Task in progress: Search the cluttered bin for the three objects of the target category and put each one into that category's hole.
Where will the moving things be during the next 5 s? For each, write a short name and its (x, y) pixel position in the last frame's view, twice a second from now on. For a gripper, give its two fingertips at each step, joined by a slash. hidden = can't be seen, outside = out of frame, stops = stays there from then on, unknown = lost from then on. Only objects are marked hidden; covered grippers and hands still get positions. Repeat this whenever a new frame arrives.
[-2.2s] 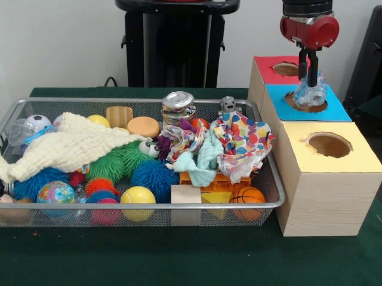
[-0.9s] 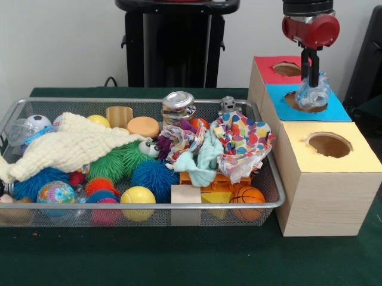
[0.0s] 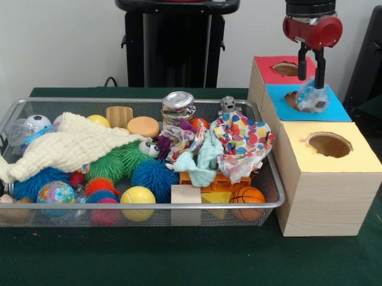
gripper: (311, 85)/(301, 80) (311, 86)/(297, 80) (296, 81)/(281, 75) (255, 71)/(242, 64) (210, 57)/(200, 51) (148, 41)/(144, 35) (105, 33)/(106, 27) (80, 40)/(82, 34) (69, 57)/(70, 50) (75, 68)/(73, 61) (58, 77)/(55, 69)

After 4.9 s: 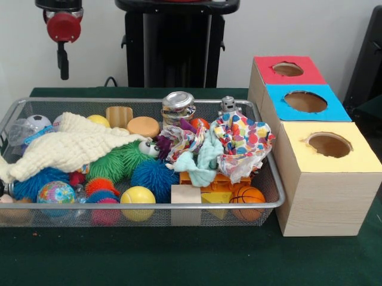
gripper: (62, 76)/(59, 68) (37, 82)/(33, 73) (5, 83)/(4, 75) outside outside outside outside outside (7, 97)/(5, 89) (27, 101)/(25, 94) (19, 106)/(17, 99)

